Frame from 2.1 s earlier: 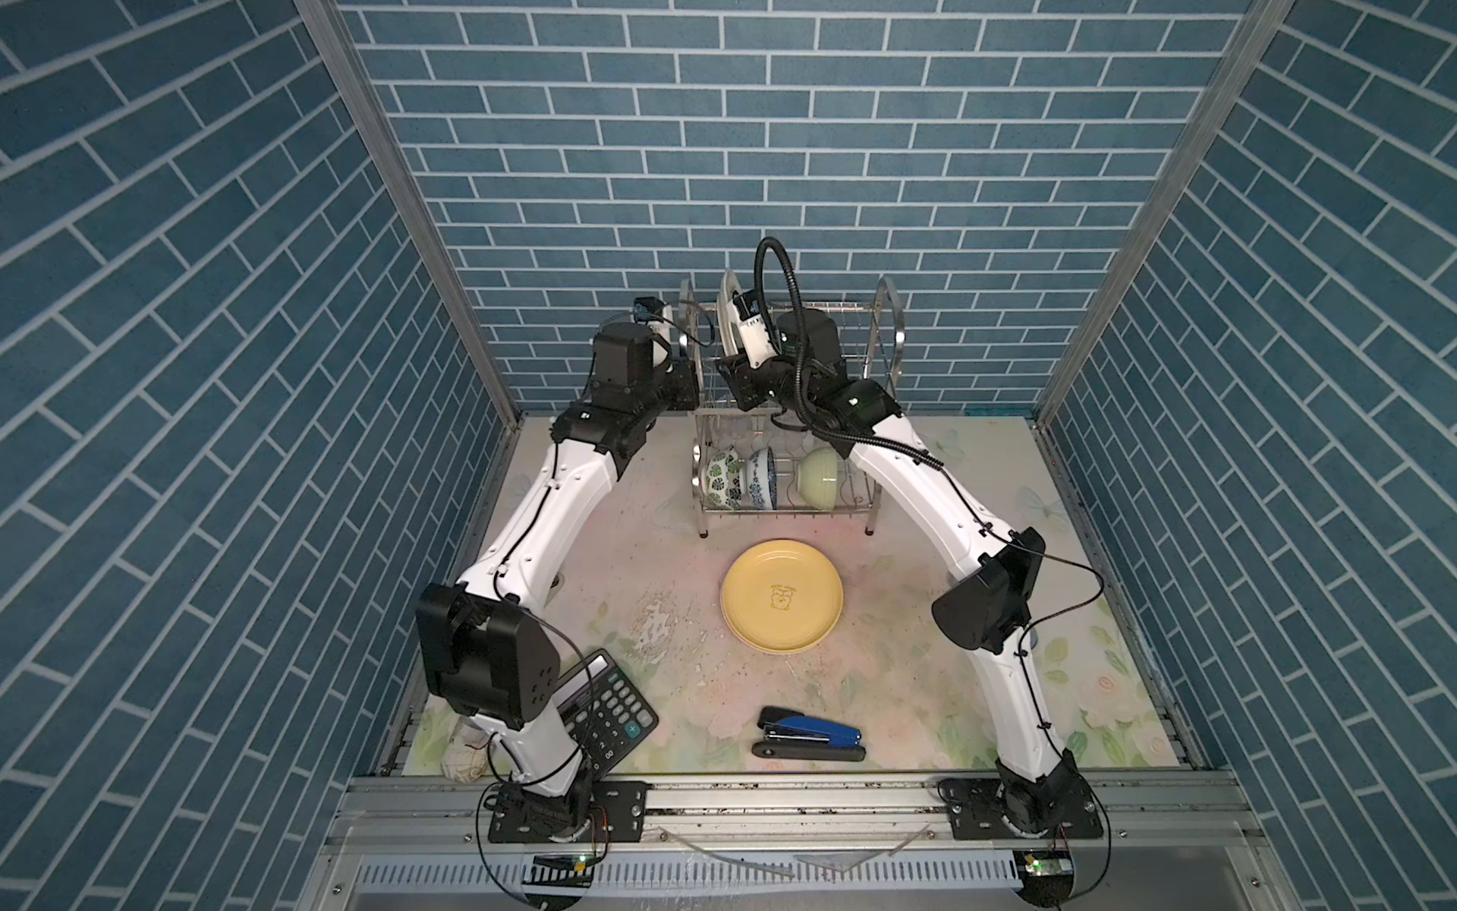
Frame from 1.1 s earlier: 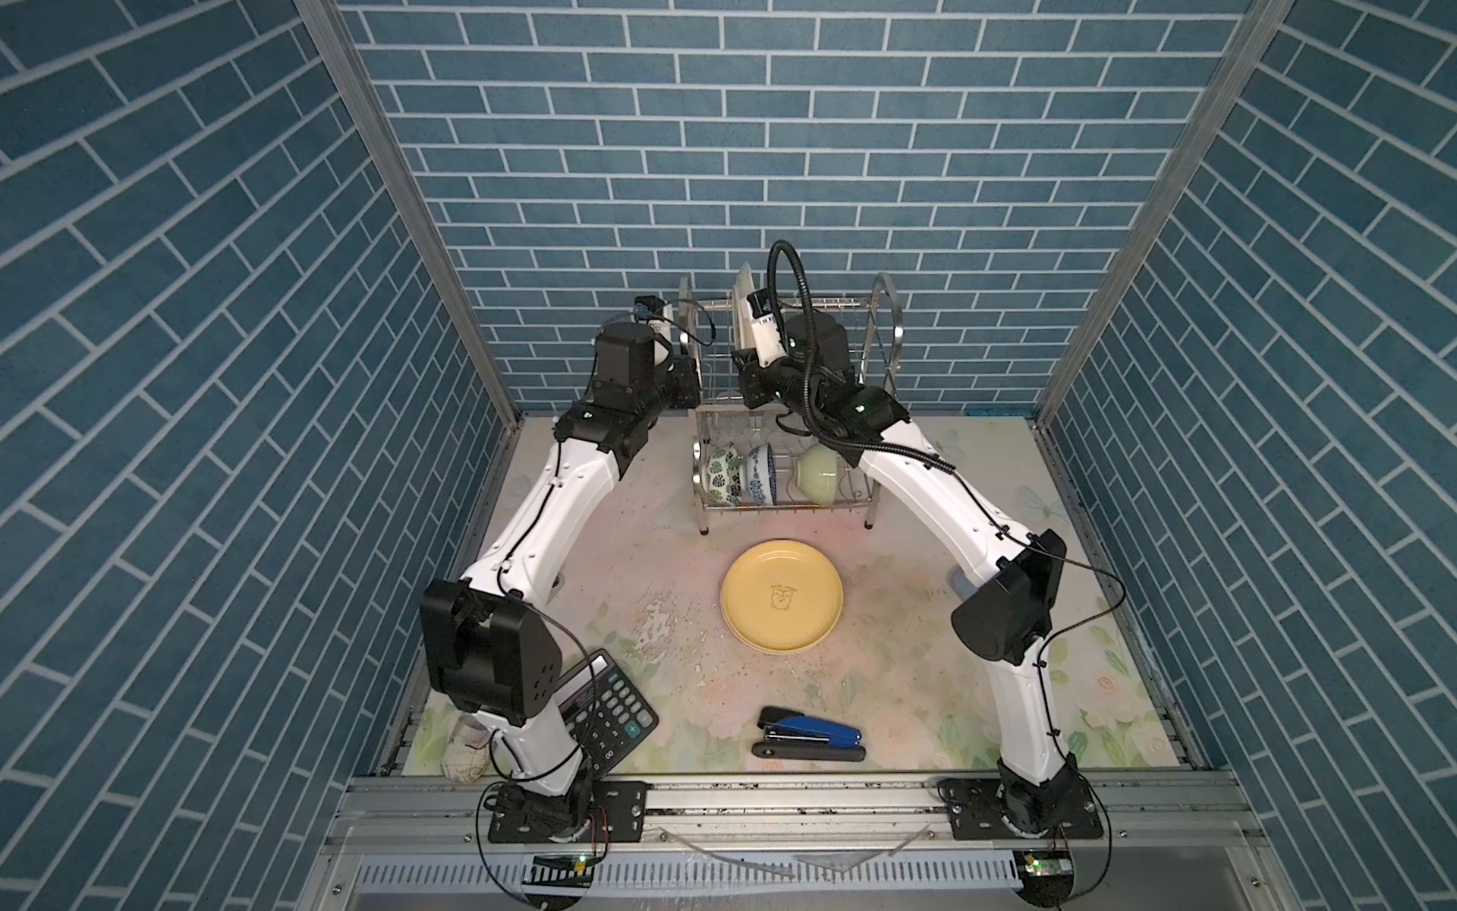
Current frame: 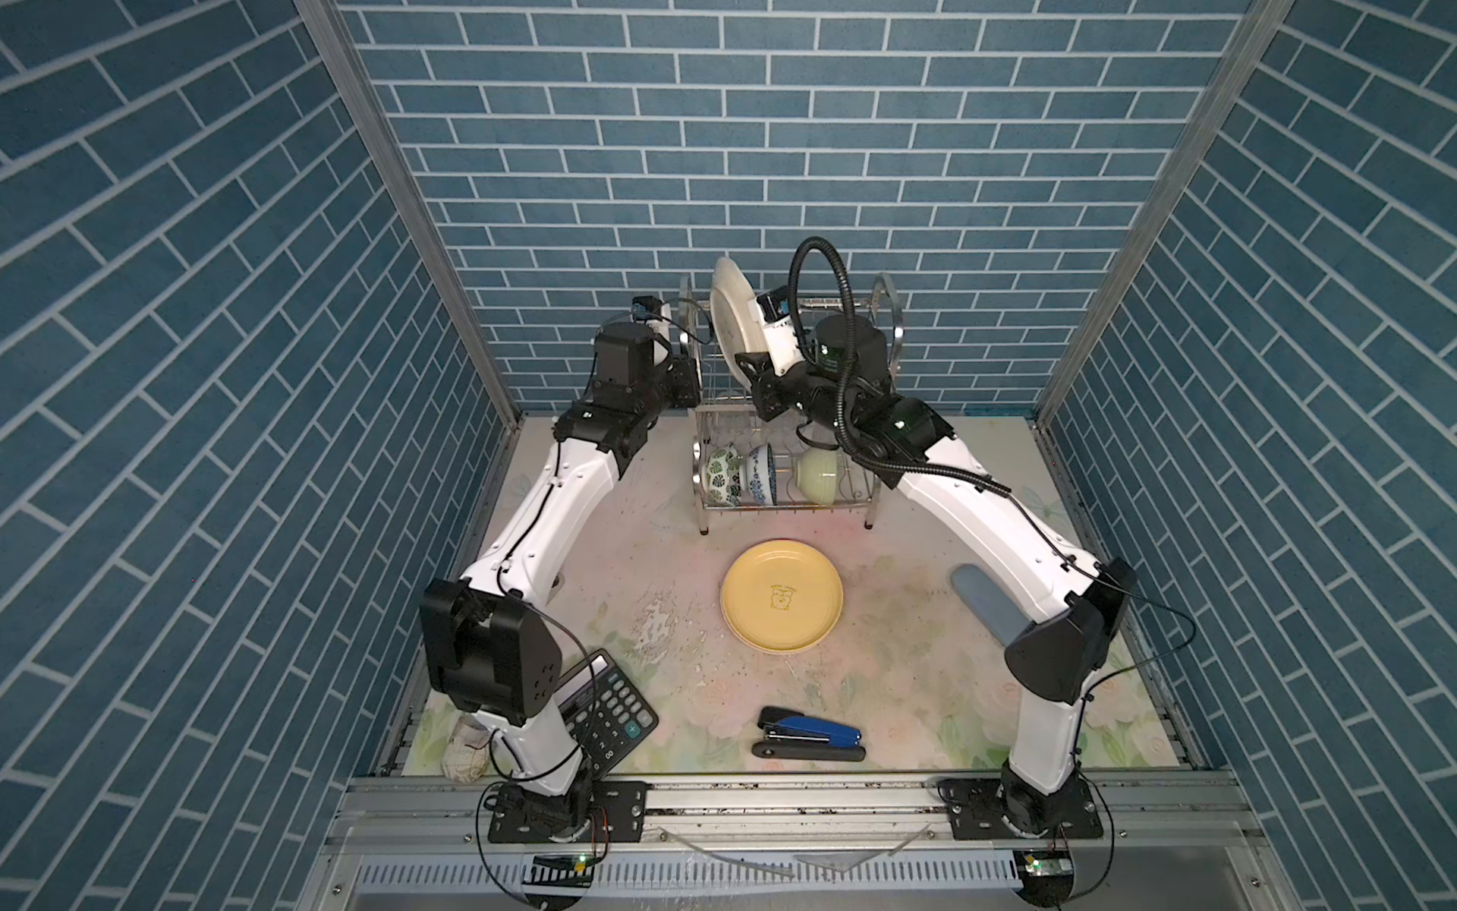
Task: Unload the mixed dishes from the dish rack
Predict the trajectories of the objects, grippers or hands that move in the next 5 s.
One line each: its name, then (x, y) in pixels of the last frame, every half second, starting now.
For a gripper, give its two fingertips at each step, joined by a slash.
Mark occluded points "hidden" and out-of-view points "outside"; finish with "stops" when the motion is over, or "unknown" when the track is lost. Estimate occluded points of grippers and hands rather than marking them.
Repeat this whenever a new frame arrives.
cream floral plate: (740, 321) (768, 357) (787, 398) (744, 482) (728, 542) (744, 565) (764, 574) (770, 576) (765, 576) (766, 568) (767, 558)
robot's left gripper: (682, 363)/(694, 362) (670, 365)/(704, 362) (645, 364)/(692, 356) (605, 429)/(655, 416) (601, 491)/(654, 476) (624, 528)/(673, 514) (641, 537)/(688, 520) (679, 541)/(712, 520) (700, 539)/(727, 520) (716, 558)/(738, 543) (740, 551)/(745, 547)
robot's right gripper: (734, 357)/(743, 352) (774, 374)/(783, 367) (790, 447)/(800, 439) (754, 528)/(762, 517) (738, 586)/(742, 576) (748, 605)/(751, 597) (770, 608)/(773, 601) (780, 610)/(782, 603) (774, 612)/(776, 605) (771, 601)/(773, 593) (771, 595)/(773, 588)

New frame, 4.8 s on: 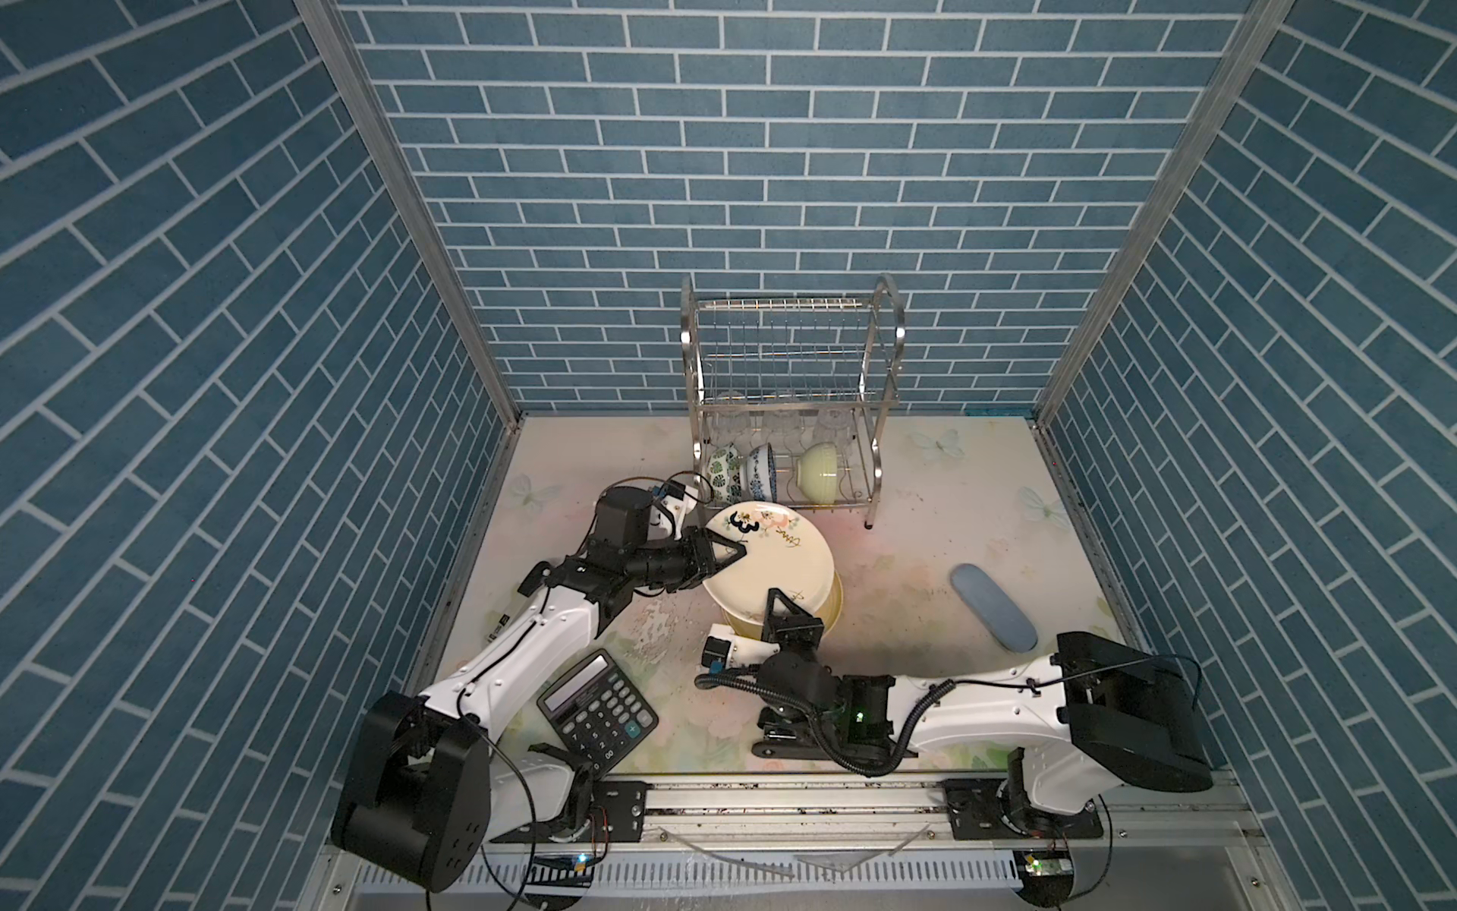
cream floral plate: (767, 563) (766, 552) (766, 541) (765, 531) (769, 544) (775, 545) (778, 553) (781, 576) (788, 593) stops
robot's left gripper: (735, 558)/(745, 551) (742, 547)/(746, 543) (742, 534)/(746, 530) (735, 523)/(739, 519) (738, 534)/(742, 531) (745, 540)/(748, 536) (749, 541)/(752, 538) (738, 577)/(756, 564) stops
robot's right gripper: (770, 598)/(772, 591) (765, 597)/(772, 578) (768, 608)/(798, 568) (798, 616)/(826, 584) (829, 549)/(847, 549) (819, 538)/(833, 542) (824, 539)/(828, 541) (831, 570)/(833, 571) (842, 585)/(845, 586) stops

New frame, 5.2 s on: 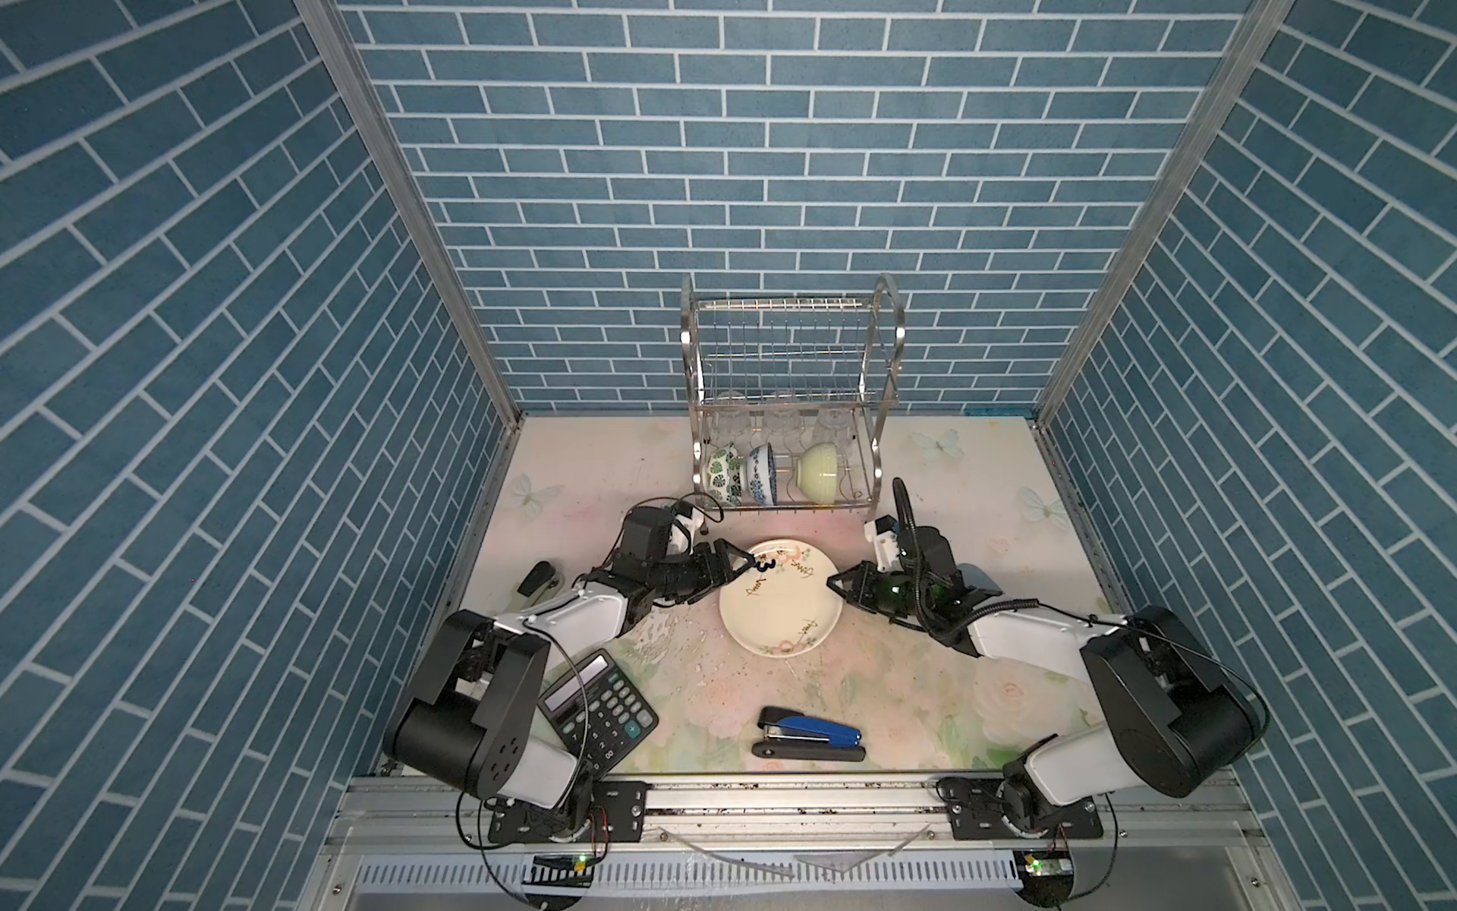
robot's left gripper: (728, 576)/(754, 561) (727, 576)/(753, 561) (724, 579)/(752, 564) (722, 578)/(750, 564) (721, 577)/(749, 563) (694, 537)/(726, 528) (664, 508)/(699, 502) (681, 477)/(709, 475) (691, 468)/(702, 467) stops
robot's right gripper: (828, 582)/(830, 583) (817, 576)/(829, 582) (828, 564)/(848, 572) (845, 587)/(846, 587) (843, 587)/(845, 588) (849, 554)/(852, 554) (840, 502)/(855, 502) (843, 470)/(853, 473) (837, 461)/(848, 465) (832, 455)/(842, 460) (824, 452)/(833, 455)

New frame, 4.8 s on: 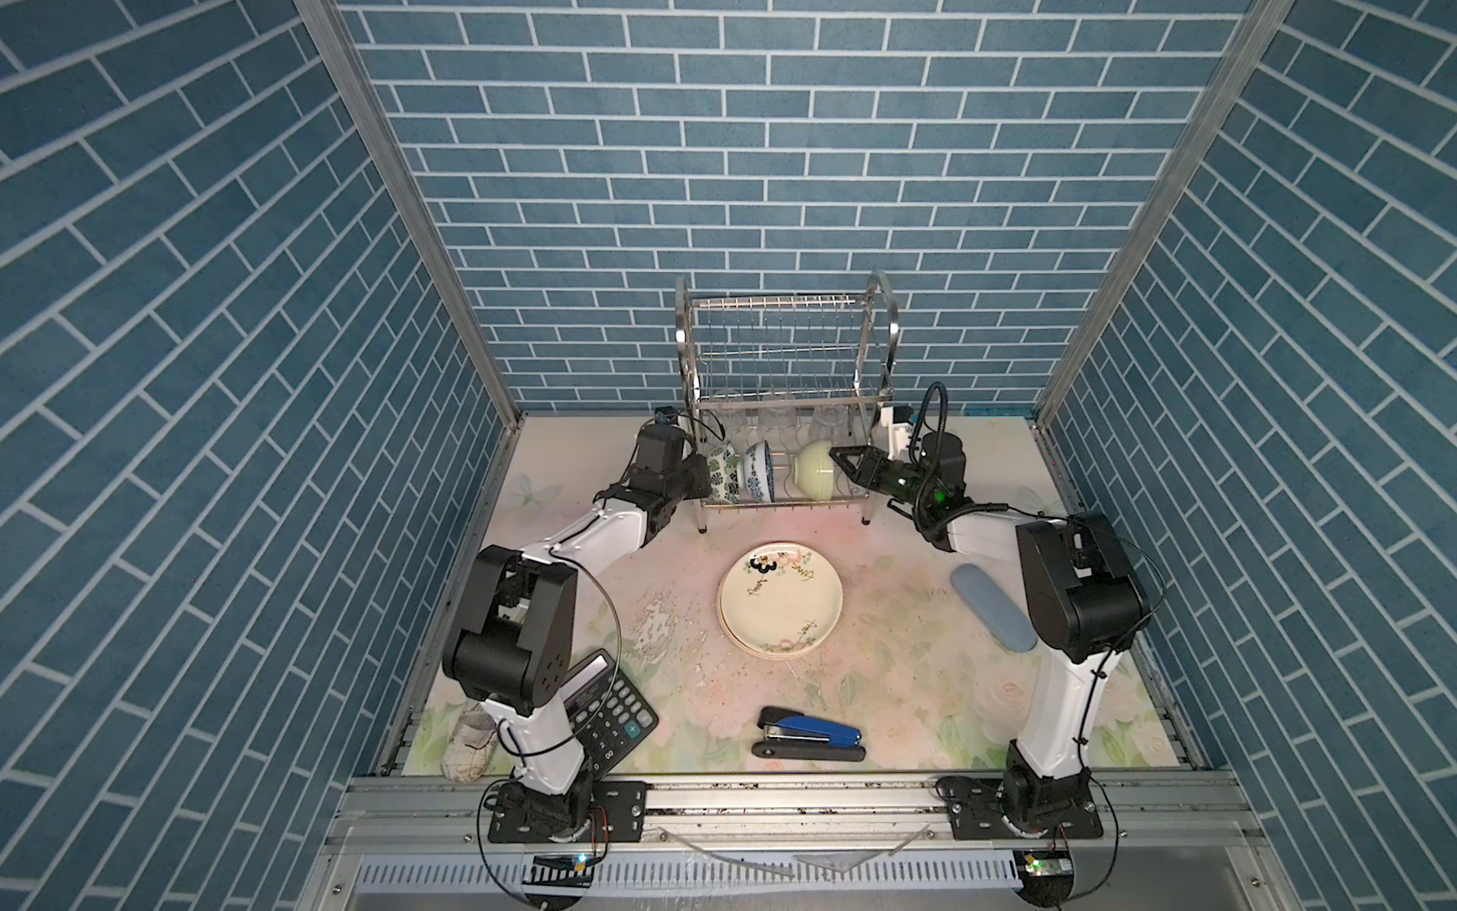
light green bowl: (815, 469) (813, 467) (813, 467) (806, 462) (802, 464) (804, 472) (800, 476) (791, 477) (790, 493) (833, 550) (880, 582)
robot's right gripper: (829, 452)/(838, 456) (822, 453)/(830, 456) (809, 463)/(818, 467) (805, 455)/(811, 457) (801, 457)/(804, 458) (800, 469)/(801, 470) (798, 471)/(799, 472) (785, 472)/(785, 472) (791, 487)/(792, 487) (809, 560)/(812, 559) (867, 598)/(872, 597)

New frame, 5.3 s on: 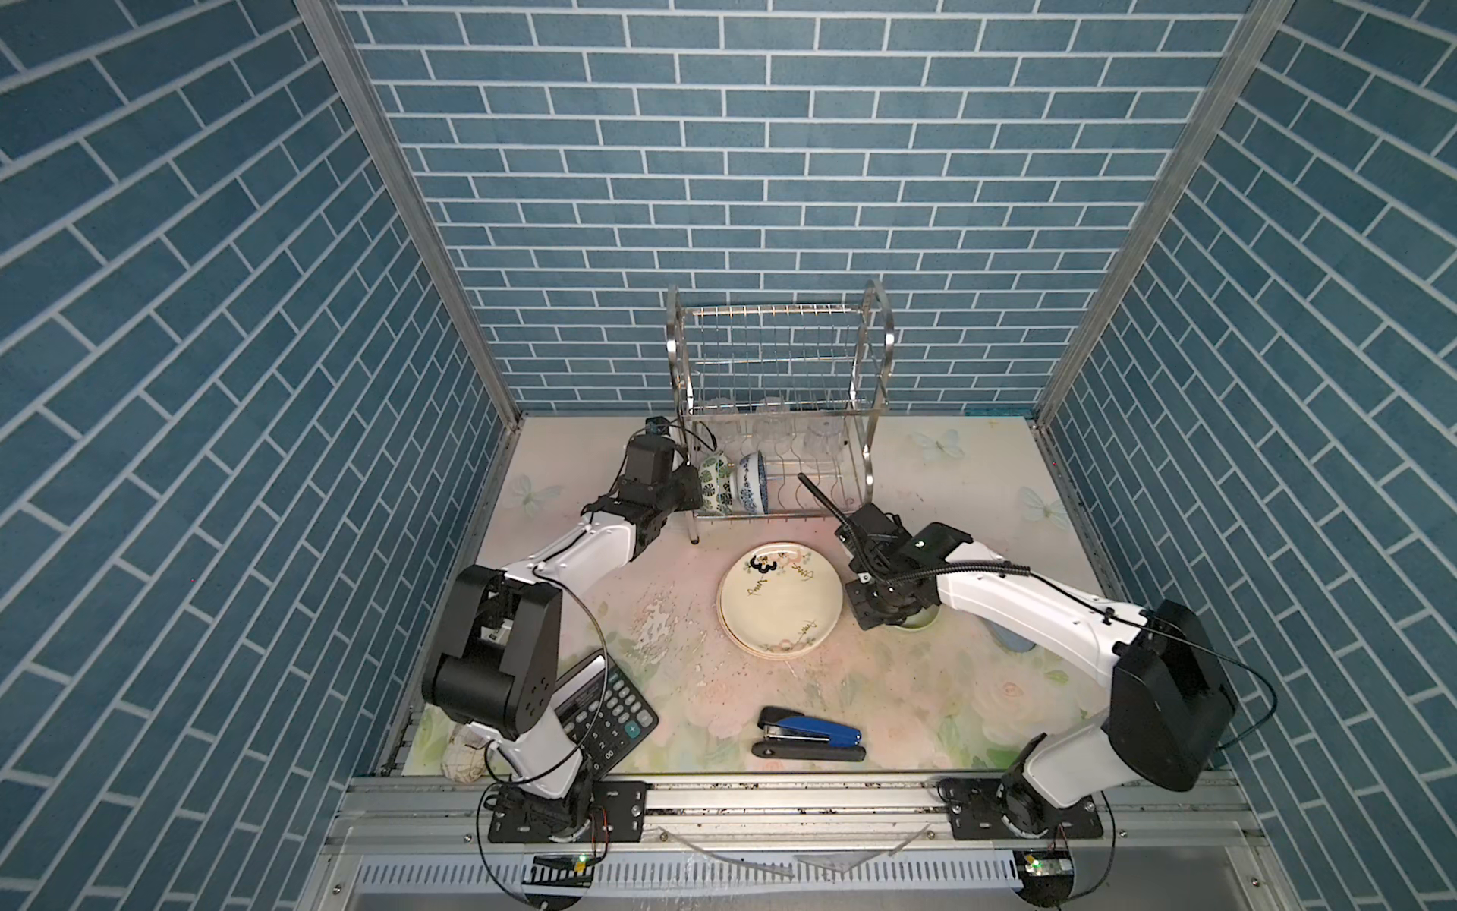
robot's right gripper: (866, 610)/(871, 608) (859, 610)/(863, 608) (858, 601)/(862, 599) (849, 600)/(868, 592) (835, 561)/(858, 554) (780, 514)/(799, 508) (758, 489)/(775, 484) (742, 466)/(757, 462) (738, 468)/(751, 466) (734, 476)/(743, 475) (733, 474)/(737, 474)

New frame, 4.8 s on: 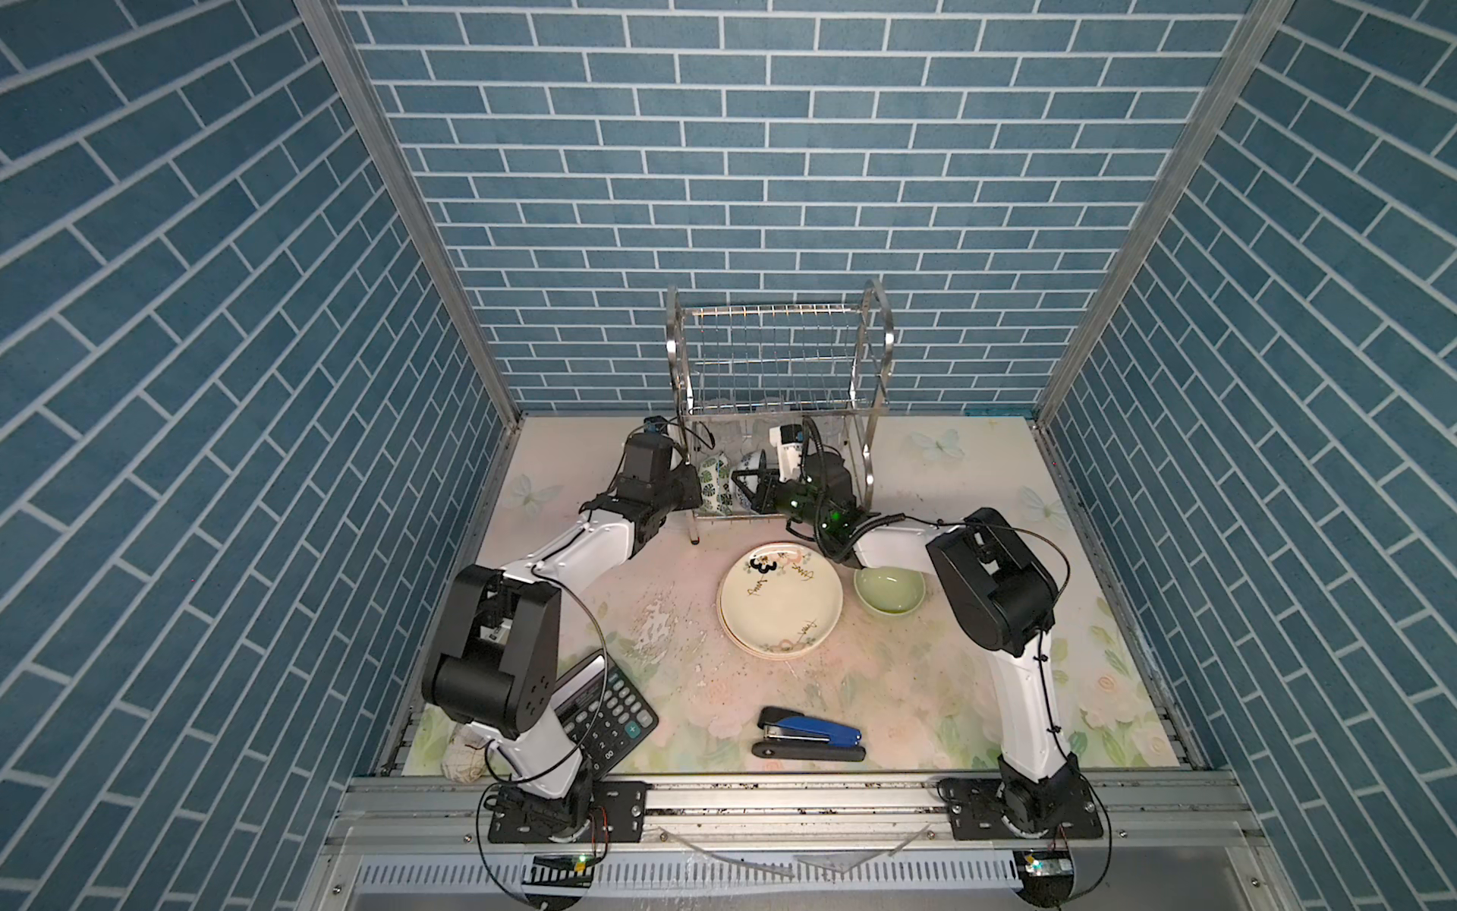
blue and white bowl: (751, 481) (751, 478) (764, 497) (777, 516) (790, 535) (877, 576) (887, 580) stops
robot's right gripper: (734, 475)/(738, 475) (733, 473)/(737, 473) (740, 466)/(743, 467) (755, 474)/(758, 474) (773, 535)/(777, 534) (846, 584)/(853, 582) (863, 576)/(870, 575) stops

